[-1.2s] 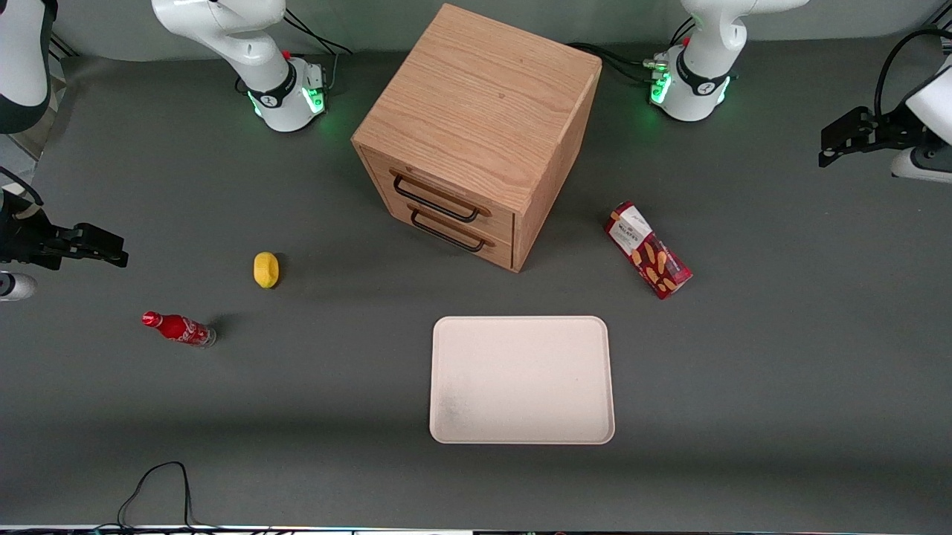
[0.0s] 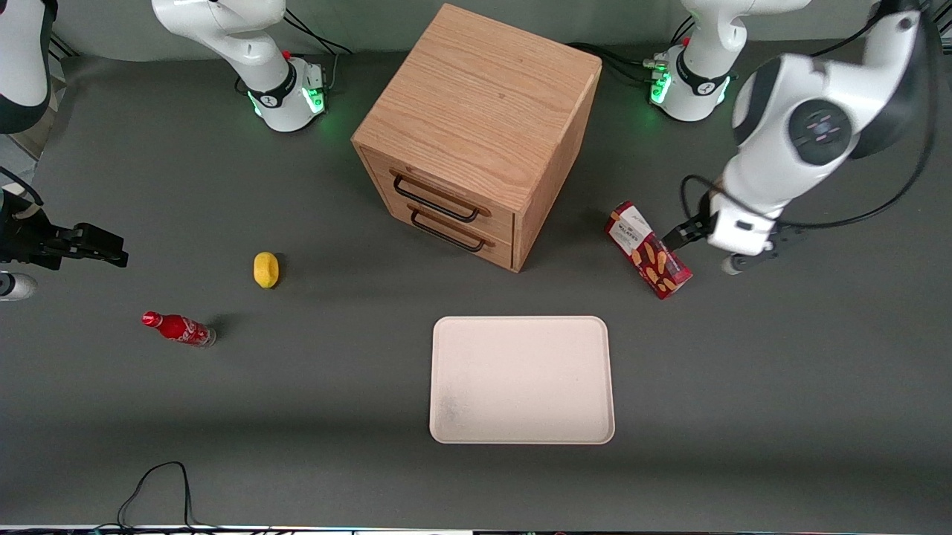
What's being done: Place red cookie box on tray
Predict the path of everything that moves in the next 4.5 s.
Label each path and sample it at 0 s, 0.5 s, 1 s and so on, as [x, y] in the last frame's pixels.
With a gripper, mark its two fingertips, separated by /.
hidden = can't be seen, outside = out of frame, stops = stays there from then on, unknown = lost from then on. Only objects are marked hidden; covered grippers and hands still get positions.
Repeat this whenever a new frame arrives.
red cookie box: [649, 251] [649, 251] [649, 251] [659, 264] [671, 285] [636, 317] [601, 349] [594, 367] stops
right gripper: [714, 259]/[751, 242] [659, 267]/[695, 247] [645, 265]/[676, 247] [653, 278]/[682, 262] [661, 300]/[693, 289] [624, 334]/[655, 328] [586, 367]/[617, 367] [579, 381]/[610, 381] [583, 382]/[618, 382] [681, 350]/[722, 343]

